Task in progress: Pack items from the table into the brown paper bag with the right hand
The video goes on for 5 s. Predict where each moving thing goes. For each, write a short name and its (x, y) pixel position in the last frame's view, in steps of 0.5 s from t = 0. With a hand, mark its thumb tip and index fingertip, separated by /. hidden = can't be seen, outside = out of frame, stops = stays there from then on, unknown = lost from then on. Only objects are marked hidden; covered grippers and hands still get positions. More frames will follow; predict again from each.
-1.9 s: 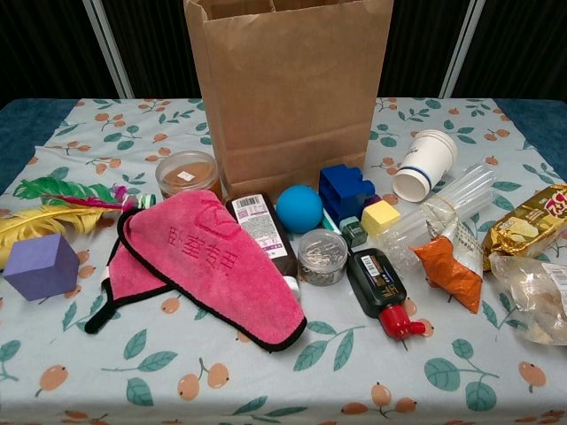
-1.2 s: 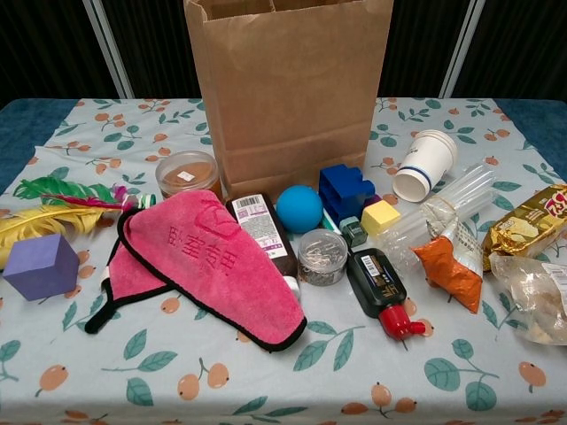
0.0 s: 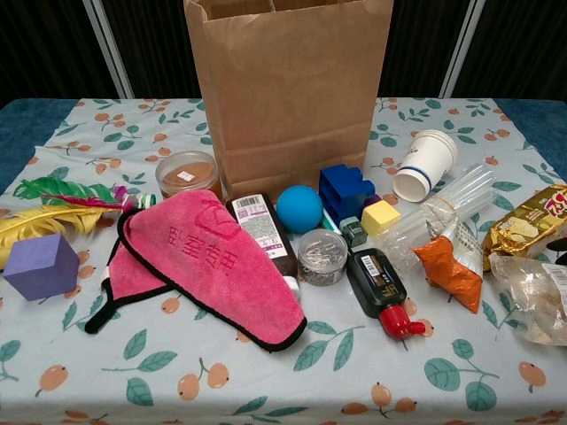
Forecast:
clear plastic snack bag: (536, 297) (553, 280) hidden hidden hidden hidden hidden hidden hidden hidden hidden
right robot hand: (565, 323)/(547, 246) outside outside outside outside outside outside outside outside outside (556, 251)/(505, 194)

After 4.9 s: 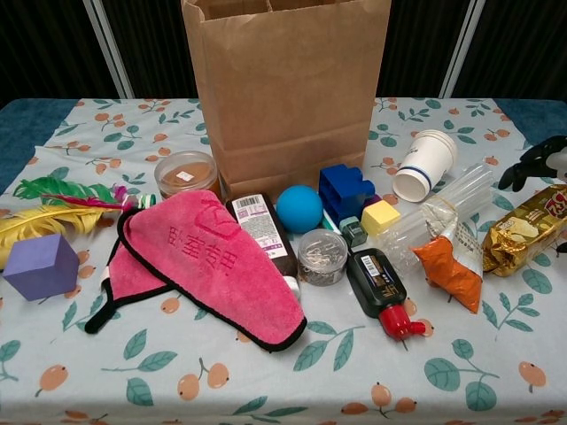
gold foil snack pack: (528, 229) (533, 240) (529, 182) hidden hidden (266, 6) hidden hidden hidden hidden hidden
right robot hand: (556, 250)/(500, 188) (554, 255)/(524, 221) (556, 195)/(524, 159) outside outside outside outside outside (491, 263)/(433, 195) (473, 265)/(416, 195) (456, 268)/(421, 217)

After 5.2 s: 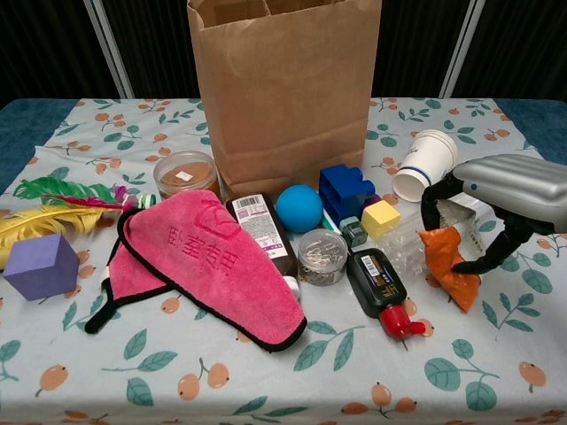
orange and silver snack packet: (455, 251) (452, 196) hidden hidden hidden hidden hidden hidden hidden hidden hidden
bundle of clear plastic straws: (436, 222) (435, 219) (435, 219) (435, 219) (435, 219) (435, 219) (435, 219) (435, 219) (435, 219) (437, 219) (445, 145)
stack of white paper cups: (424, 165) (424, 165) (424, 165) (424, 165) (424, 165) (424, 165) (424, 165) (424, 165) (424, 165) (426, 163) (412, 160)
right robot hand: (453, 268)/(432, 232) (447, 206)/(462, 184) outside outside outside (488, 135)/(451, 78) (493, 212)/(440, 165) (468, 240)/(416, 195) (453, 246)/(406, 203) (439, 238)/(412, 206) (441, 166)/(424, 121)

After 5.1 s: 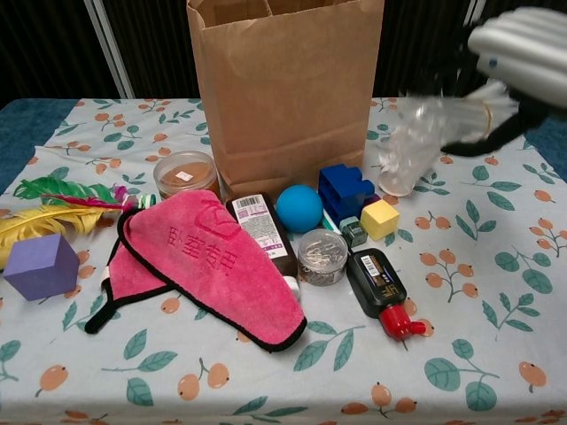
bundle of clear plastic straws: (447, 127) hidden hidden (248, 9) (229, 14) stops
stack of white paper cups: (408, 159) (385, 155) (385, 155) (385, 155) (385, 155) (385, 155) (385, 155) (385, 155) (385, 155) (386, 156) (389, 160)
right robot hand: (442, 149)/(427, 99) outside outside outside outside (521, 16)/(501, 0) outside (442, 142)/(458, 74) (444, 140)/(449, 105) (406, 153)/(405, 114) (398, 172)/(386, 113)

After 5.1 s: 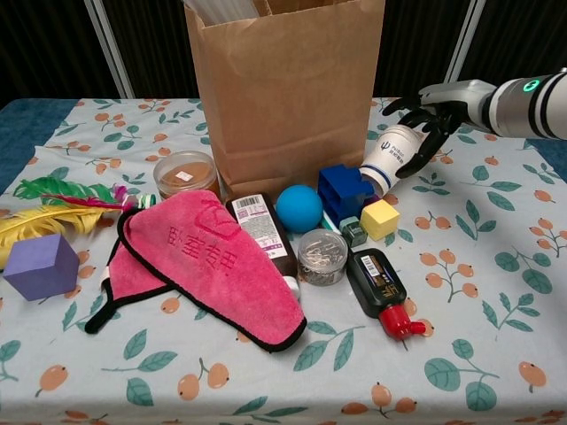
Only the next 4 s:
stack of white paper cups: (390, 160) (414, 182) (419, 187) (419, 187) (420, 188) (429, 167) hidden hidden (304, 5)
right robot hand: (397, 175)/(383, 113) (487, 198)/(456, 121) (494, 184)/(469, 122) (453, 199)/(408, 129) (442, 215)/(395, 147) (449, 192)/(416, 139) outside outside outside

